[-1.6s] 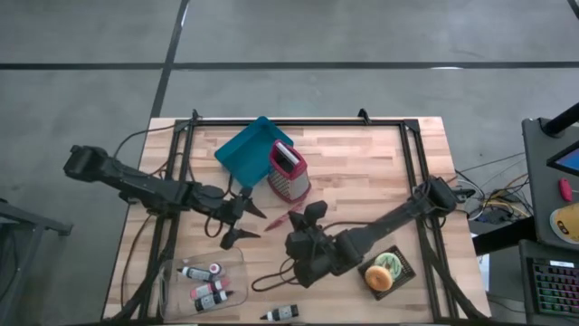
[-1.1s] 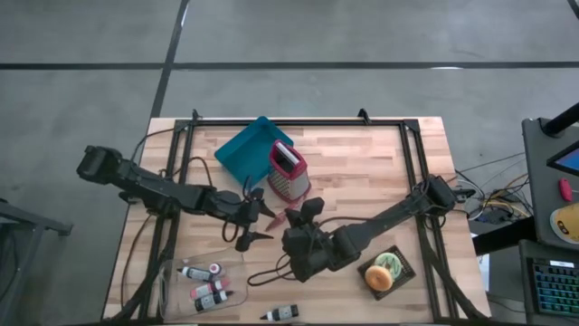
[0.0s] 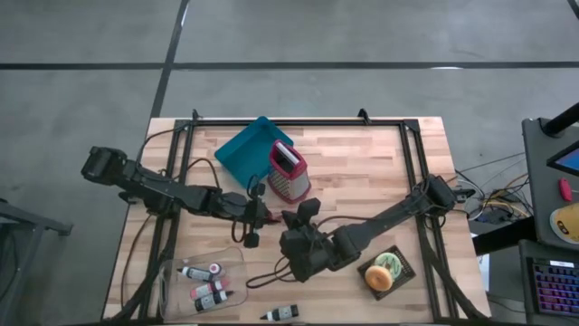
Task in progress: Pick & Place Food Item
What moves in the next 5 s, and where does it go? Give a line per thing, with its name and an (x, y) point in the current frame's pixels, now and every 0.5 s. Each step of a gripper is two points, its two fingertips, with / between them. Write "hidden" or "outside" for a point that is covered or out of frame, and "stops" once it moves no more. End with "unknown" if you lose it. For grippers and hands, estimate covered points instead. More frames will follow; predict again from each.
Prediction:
red food packet: (285, 216) (283, 214) (279, 209) (262, 187) (250, 170) (248, 155) (250, 143) (257, 140) (258, 141) (256, 144) (255, 151)
robot's left gripper: (280, 220)/(280, 221) (279, 220)/(279, 221) (274, 213)/(274, 214) (258, 193)/(258, 194) (246, 176)/(246, 177) (242, 160)/(242, 161) (243, 150)/(243, 151) (251, 149)/(251, 150) (252, 149)/(253, 150) (249, 148)/(251, 151) (245, 144)/(252, 153)
robot's right gripper: (283, 210)/(283, 210) (283, 216)/(284, 214) (285, 233)/(287, 222) (294, 249)/(295, 237) (301, 255)/(302, 243) (304, 260)/(305, 249) (307, 258)/(307, 247) stops

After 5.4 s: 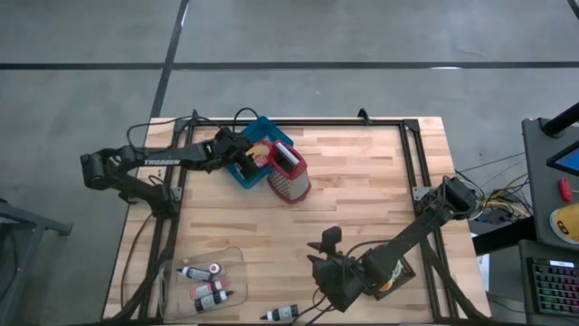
robot's left gripper: (245, 144)/(252, 154) (244, 141)/(251, 151) (250, 154)/(254, 166) (252, 190)/(249, 204) (249, 206)/(245, 222) (244, 218)/(238, 234) (235, 214)/(229, 230) (224, 224)/(216, 238) (225, 227)/(216, 241) (231, 220)/(225, 234) (231, 218)/(226, 232)
robot's right gripper: (308, 254)/(308, 244) (308, 254)/(308, 244) (308, 255)/(308, 244) (304, 264)/(303, 253) (303, 293)/(298, 282) (327, 295)/(321, 285) (360, 264)/(355, 255) (365, 260)/(360, 250) (360, 260)/(355, 251) (322, 274)/(318, 263) (303, 295)/(297, 277)

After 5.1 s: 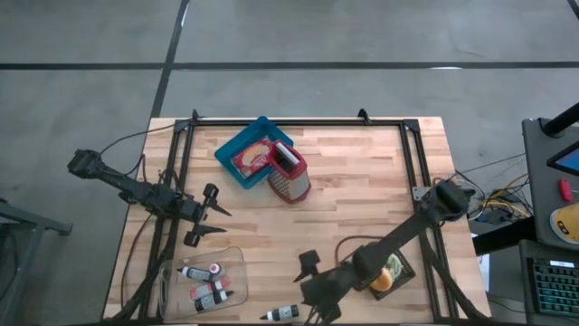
robot's right gripper: (301, 301)/(295, 281) (287, 316)/(280, 296) (280, 320)/(275, 301) (285, 319)/(279, 300) (289, 317)/(283, 299) (290, 311)/(285, 293) (288, 310)/(283, 293) (288, 306)/(282, 290) (290, 305)/(281, 291) (287, 305)/(277, 291) (287, 306)/(276, 294)

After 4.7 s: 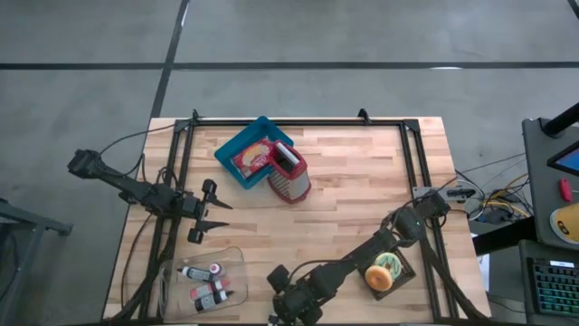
robot's left gripper: (233, 209)/(229, 224) (233, 209)/(229, 224) (233, 209)/(229, 224) (233, 209)/(229, 224) (230, 218)/(223, 233) (238, 243)/(231, 258) (254, 269)/(245, 282) (263, 281)/(254, 297) (275, 299)/(271, 315) (274, 314)/outside (267, 303)/(251, 313)
robot's right gripper: (288, 307)/(278, 294) (286, 304)/(275, 292) (283, 308)/(272, 295) (282, 310)/(270, 299) (285, 300)/(274, 289) (296, 280)/(288, 267) (299, 289)/(293, 272) (337, 248)/(334, 231) (345, 244)/(344, 228) (346, 245)/(345, 228) (345, 238)/(346, 221)

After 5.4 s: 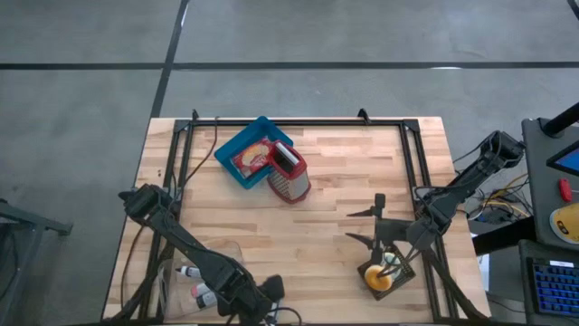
robot's left gripper: (272, 299)/(253, 305) (274, 302)/(255, 302) (280, 310)/(261, 307) (282, 311)/(262, 306) (284, 311)/(265, 306) (284, 314)/(265, 308) (282, 310)/(266, 305) (279, 306)/(274, 304) (279, 305)/(275, 303) (289, 309)/(284, 309) (293, 291)/(288, 291)

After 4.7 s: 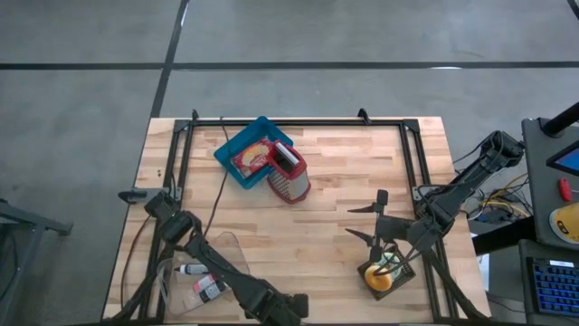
black squeeze bottle: hidden hidden hidden hidden (269, 247) (253, 236) (239, 231) (233, 244) (228, 254) (228, 262) (227, 266)
robot's left gripper: (290, 308)/(285, 308) (290, 281)/(285, 282) (296, 268)/(291, 270) (303, 271)/(300, 275) (268, 231)/(267, 236) (248, 215)/(248, 221) (244, 226)/(243, 232) (237, 239)/(235, 245) (230, 248)/(228, 253) (229, 259)/(227, 264) (226, 258)/(223, 263)

